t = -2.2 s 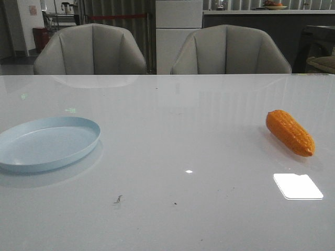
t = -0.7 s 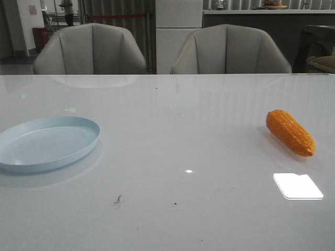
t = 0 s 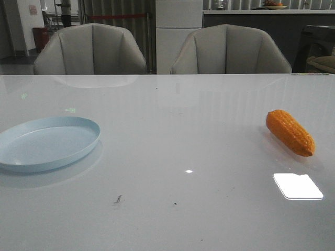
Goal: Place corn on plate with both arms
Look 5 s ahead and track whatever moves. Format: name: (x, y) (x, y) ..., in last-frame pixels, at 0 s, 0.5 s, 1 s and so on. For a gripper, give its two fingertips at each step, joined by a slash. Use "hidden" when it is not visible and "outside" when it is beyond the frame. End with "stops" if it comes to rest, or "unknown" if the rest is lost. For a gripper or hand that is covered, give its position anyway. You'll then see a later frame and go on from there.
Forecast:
light blue plate: (46, 144) (46, 144) (46, 144) (46, 144) (46, 144) (46, 144) (46, 144) (46, 144) (47, 144) (50, 144) (53, 131)
robot's left gripper: outside outside outside outside outside outside/(9, 144) outside/(15, 141) outside/(17, 146) outside/(12, 149) outside/(6, 150) outside/(7, 138)

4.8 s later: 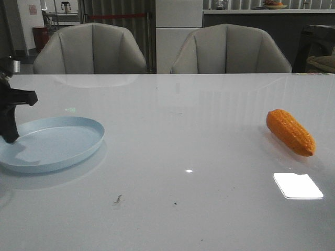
light blue plate: (50, 144) (61, 110) (119, 61) (158, 116) (171, 153) (172, 155) stops
robot's left gripper: outside/(6, 148) (12, 100)/(18, 99) (76, 62)/(81, 60) (115, 104)/(120, 104) (129, 142)/(134, 142) (122, 120)/(143, 120) (101, 37)/(117, 39) outside outside outside outside

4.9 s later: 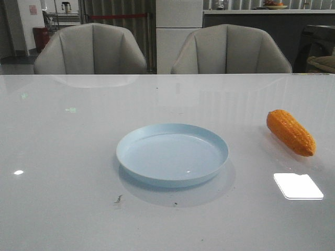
orange corn cob: (291, 133) (291, 133) (290, 133) (287, 133) (285, 133) (274, 120) (218, 85) (178, 128) (173, 143) stops
robot's right gripper: outside (312, 70)/outside (284, 108)/(308, 110) (270, 129)/(294, 133) (265, 138)/(289, 143) (261, 129)/(283, 132) (186, 86)/(204, 88) (155, 138)/(175, 137) (154, 141)/(176, 139) (162, 6)/(185, 11) outside

